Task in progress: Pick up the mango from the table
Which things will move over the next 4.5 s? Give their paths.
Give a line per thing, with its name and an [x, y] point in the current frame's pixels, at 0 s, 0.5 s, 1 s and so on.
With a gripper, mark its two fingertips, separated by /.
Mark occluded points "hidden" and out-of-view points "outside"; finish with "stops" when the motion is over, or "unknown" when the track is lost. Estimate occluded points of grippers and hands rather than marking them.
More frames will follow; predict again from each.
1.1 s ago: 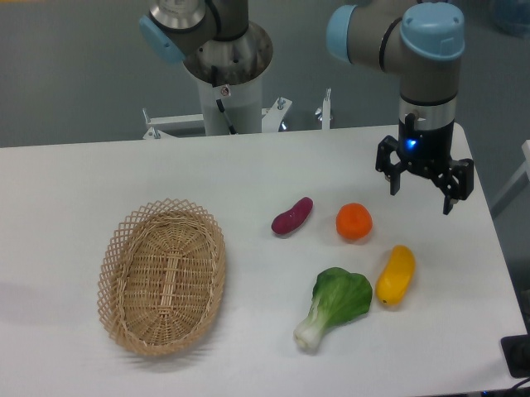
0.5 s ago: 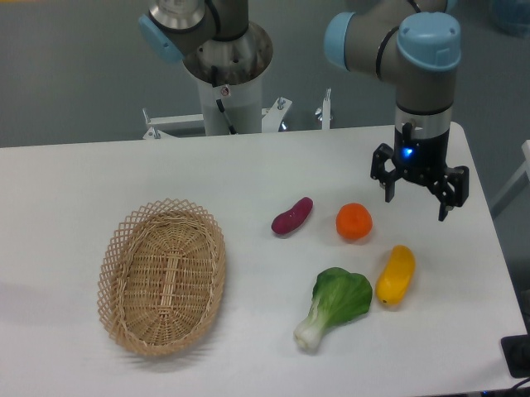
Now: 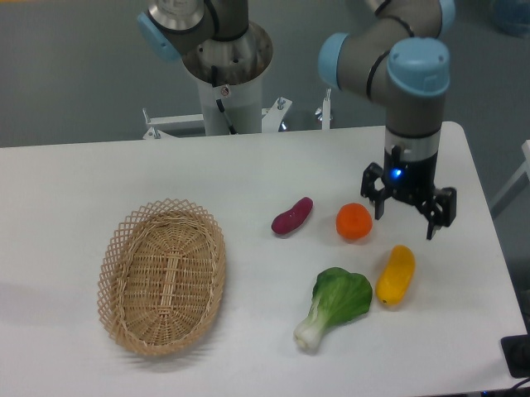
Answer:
yellow mango: [396, 275] [396, 275] [396, 275] [396, 275] [396, 275] [396, 276] [397, 278] [398, 278] [398, 275] [360, 259]
gripper: [430, 234]/[382, 216] [424, 269]/[379, 247] [432, 283]/[389, 262] [422, 283]/[381, 261] [414, 285]/[375, 262] [415, 288]/[376, 266] [407, 288]/[386, 277] [412, 288]/[395, 280] [412, 282]/[390, 278] [366, 261]/[343, 258]

